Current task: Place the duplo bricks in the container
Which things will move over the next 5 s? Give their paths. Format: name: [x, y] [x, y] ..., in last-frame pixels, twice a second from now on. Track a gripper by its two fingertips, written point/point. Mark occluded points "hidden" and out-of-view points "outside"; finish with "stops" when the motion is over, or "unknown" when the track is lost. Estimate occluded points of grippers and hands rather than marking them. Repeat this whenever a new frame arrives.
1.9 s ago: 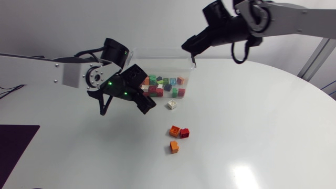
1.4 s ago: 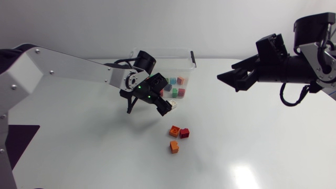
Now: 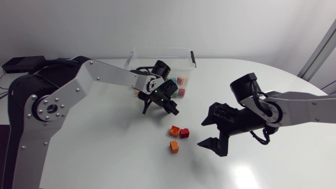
white duplo brick: hidden [164, 111] [152, 81] [146, 57] [149, 65] [147, 79] [146, 84] [146, 84] [145, 85] [145, 85] hidden
red duplo brick: [184, 133] [184, 133] [185, 133] [188, 128] [186, 101] [178, 67] [175, 71] [176, 83] stops
orange duplo brick: [174, 146] [174, 146] [174, 146] [174, 146] [174, 146] [174, 146] [174, 146] [174, 146] [174, 146] [175, 147] [166, 143]
robot's left gripper: [170, 107]/[174, 111] [160, 112]/[164, 117] [146, 85]/[152, 90] [143, 56]/[149, 59] [139, 53]/[153, 59] [123, 51]/[142, 62] [140, 93]/[154, 112] [158, 121]/[166, 143] [167, 138]/[172, 160] [173, 147]/[176, 159] [167, 152]/[169, 160]
robot's right gripper: [197, 149]/[202, 127] [185, 145]/[187, 125] [183, 145]/[182, 135] [189, 135]/[189, 131] [185, 106]/[186, 101] [175, 64]/[177, 61] [167, 56]/[172, 52] [189, 58]/[203, 49] [204, 92]/[218, 79] [208, 107]/[222, 93] [199, 122]/[211, 106]

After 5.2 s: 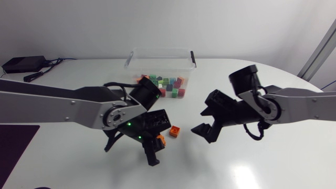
orange duplo brick: [161, 141] [145, 107] [143, 82] [144, 59] [147, 59] [150, 68] [154, 78] stops
orange duplo brick: [174, 131] [174, 131] [177, 117] [182, 99] hidden hidden hidden [167, 78] stops
robot's left gripper: [160, 142]/[162, 150] [145, 111]/[149, 118] [139, 76]/[144, 82] [142, 58]/[148, 62] [142, 47]/[149, 49] [133, 49]/[149, 54] [113, 33]/[132, 40] [89, 21]/[112, 29] [58, 28]/[85, 37] [35, 39]/[67, 48] [21, 62]/[55, 69]
robot's right gripper: [190, 135]/[201, 118] [173, 139]/[182, 122] [171, 139]/[175, 129] [181, 116]/[184, 111] [175, 76]/[180, 72] [168, 59]/[173, 55] [164, 53]/[171, 49] [171, 52]/[188, 43] [224, 35]/[248, 25] [271, 50]/[304, 41] [285, 75]/[323, 66]

